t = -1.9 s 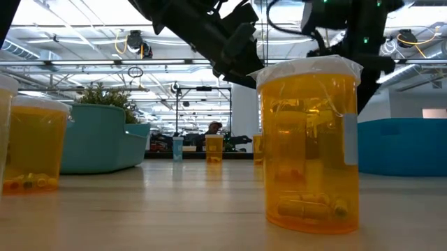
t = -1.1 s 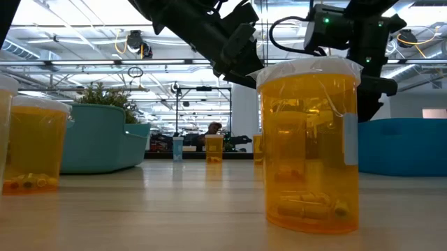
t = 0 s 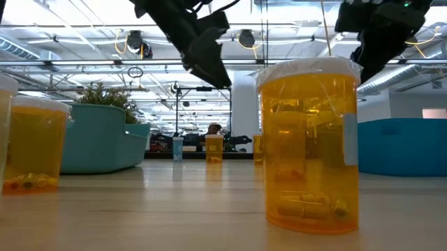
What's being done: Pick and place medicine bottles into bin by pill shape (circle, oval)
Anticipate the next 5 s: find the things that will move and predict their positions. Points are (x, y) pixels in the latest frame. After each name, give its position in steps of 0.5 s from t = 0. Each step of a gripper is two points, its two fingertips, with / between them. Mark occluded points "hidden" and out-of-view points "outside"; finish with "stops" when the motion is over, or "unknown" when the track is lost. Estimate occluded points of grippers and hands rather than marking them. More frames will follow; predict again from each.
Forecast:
light blue pill bottle: (177, 149) (177, 149) (177, 149) (177, 149) (177, 149) (176, 145) (173, 134) (196, 86) (209, 53) (215, 43) (220, 36)
robot's left gripper: (222, 88)/(228, 87) (189, 110)/(189, 114) (183, 124)/(181, 126) (182, 131)/(181, 134) (180, 138)/(179, 140) (179, 142)/(179, 144) (174, 134)/(174, 135) (195, 74)/(194, 72) (209, 43)/(208, 40) (215, 30)/(214, 26) (217, 29)/(215, 25)
robot's right gripper: (350, 84)/(346, 90) (356, 66)/(348, 73) (346, 62)/(339, 67) (346, 61)/(338, 67) (345, 61)/(337, 66) (345, 61)/(337, 66) (314, 41)/(309, 51) (262, 43)/(265, 53) (226, 53)/(233, 63) (222, 52)/(226, 60) (223, 54)/(225, 57)

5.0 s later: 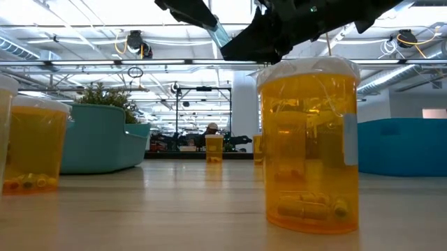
light blue pill bottle: (220, 36) (223, 40) (256, 23) (269, 3) (264, 1) hidden hidden hidden hidden (245, 84) (236, 99)
robot's left gripper: (217, 29)/(215, 25) (219, 23)/(218, 16) (212, 16)/(213, 9) outside (265, 8)/outside outside (271, 6)/outside (272, 5)/outside (269, 22)/(272, 16) (242, 94)/(244, 93) (232, 107)/(232, 107)
robot's right gripper: (223, 54)/(225, 57) (228, 58)/(230, 61) (260, 40)/(260, 45) (271, 6)/(270, 14) (265, 11)/(264, 19) (264, 10)/(263, 18) (264, 10)/(263, 18) (264, 12)/(263, 19) (283, 37)/(279, 54) (277, 46)/(279, 56) (241, 76)/(244, 82)

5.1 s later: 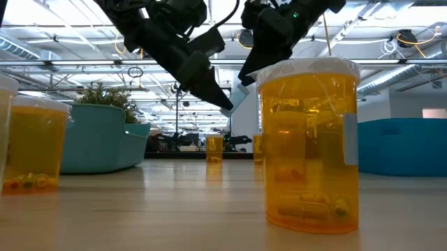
light blue pill bottle: (235, 100) (235, 100) (235, 100) (236, 100) (238, 99) (252, 95) hidden hidden hidden hidden hidden
robot's left gripper: (231, 108)/(232, 108) (232, 107)/(233, 107) (232, 107)/(233, 107) (233, 106)/(233, 106) (233, 106)/(233, 106) (236, 99)/(236, 98) (237, 79)/(237, 73) stops
robot's right gripper: (241, 77)/(244, 83) (242, 84)/(244, 88) (239, 86)/(241, 88) (241, 87)/(243, 90) (241, 87)/(242, 89) (263, 77)/(263, 81) (350, 58)/(348, 65) (385, 88)/(382, 91) (396, 122)/(393, 122) (397, 130)/(392, 130) (387, 107)/(383, 110)

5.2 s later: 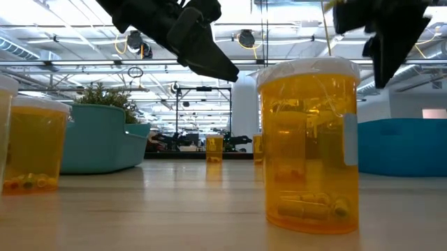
pale yellow pill bottle: (2, 136) (2, 136) (2, 136) (2, 136) (2, 136) (2, 136) (2, 136) (1, 135) (9, 117) (114, 46) (204, 10)
robot's left gripper: (237, 79)/(237, 73) (236, 80)/(237, 73) (226, 79)/(223, 71) (149, 10)/outside outside (50, 86)/outside (56, 94)/outside (14, 96)/outside (16, 92)/outside outside outside
robot's right gripper: (386, 80)/(380, 88) outside outside outside/(422, 48) (441, 13)/(397, 41) (442, 3)/(396, 35) (443, 3)/(396, 35) (443, 0)/(395, 33) outside/(392, 28) outside/(315, 15) outside/(231, 10)

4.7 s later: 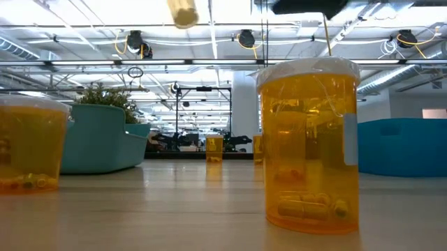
pale yellow pill bottle: (181, 6) (213, 11) (218, 9) (219, 9) hidden hidden hidden hidden hidden (272, 0) (272, 0)
robot's right gripper: outside/(277, 15) (214, 9)/(223, 28) (215, 23)/(220, 33) (216, 25)/(220, 31) outside outside outside outside outside outside outside/(263, 1)

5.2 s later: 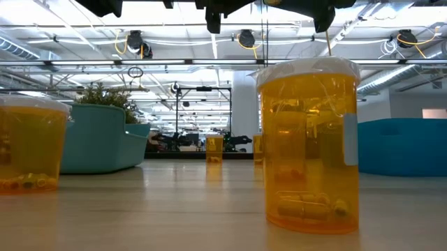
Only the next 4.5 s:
pale yellow pill bottle: (272, 0) (269, 10) (259, 53) (258, 61) (256, 64) (292, 53) (327, 41) (362, 98) (362, 131) hidden
robot's left gripper: outside (275, 13)/(279, 2) (264, 60)/(268, 55) (261, 68)/(264, 63) (259, 71)/(263, 67) (259, 72)/(263, 66) (257, 72)/(267, 59) (260, 67)/(269, 53) (262, 61)/(272, 45) (262, 61)/(271, 45)
robot's right gripper: outside/(263, 1) (288, 14)/(285, 35) (275, 18)/(276, 42) (251, 45)/(256, 60) (254, 47)/(256, 55) (255, 46)/(257, 54) (301, 45)/(301, 53) (359, 83)/(358, 87) (362, 124)/(363, 127) (363, 130)/(363, 132)

